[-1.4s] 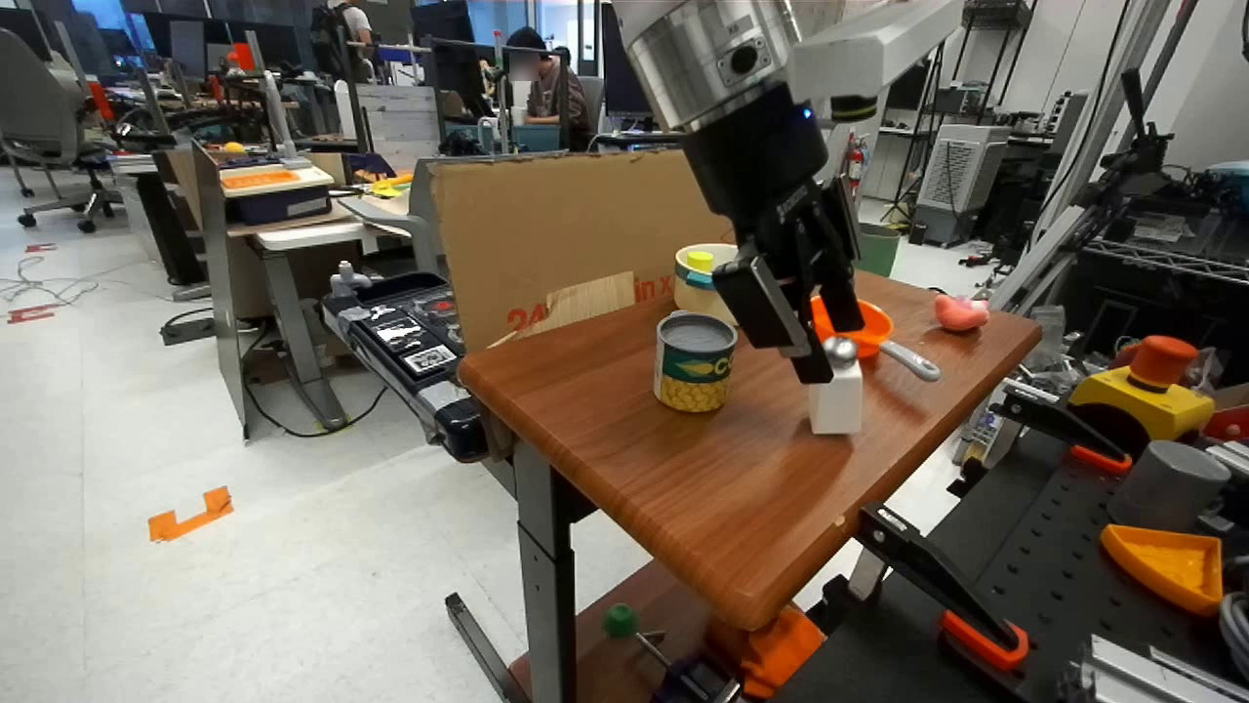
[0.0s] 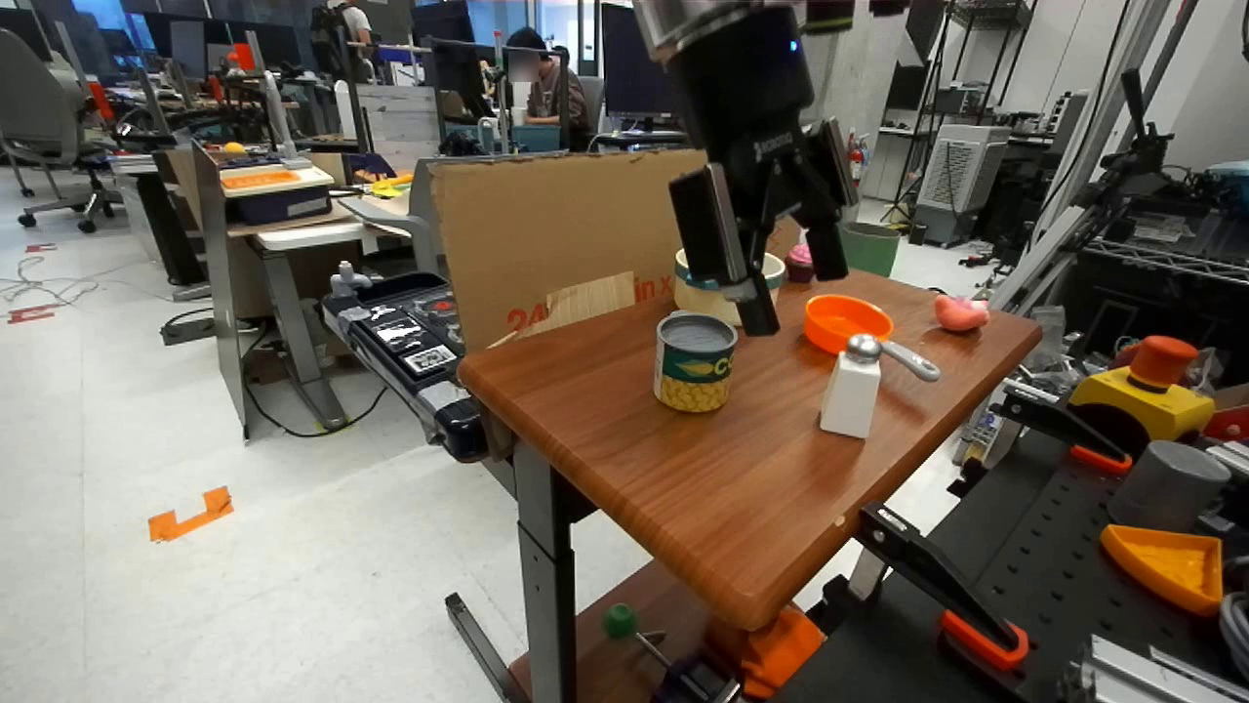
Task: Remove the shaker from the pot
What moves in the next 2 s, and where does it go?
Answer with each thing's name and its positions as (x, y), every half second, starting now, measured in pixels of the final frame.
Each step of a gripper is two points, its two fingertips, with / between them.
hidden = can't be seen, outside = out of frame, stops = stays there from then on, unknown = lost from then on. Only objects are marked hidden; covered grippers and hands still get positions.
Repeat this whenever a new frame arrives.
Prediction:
gripper: (831, 283)/(767, 336) (826, 160)/(747, 188) (883, 78)/(794, 97) (956, 52)/(868, 72) (980, 38)/(892, 57)

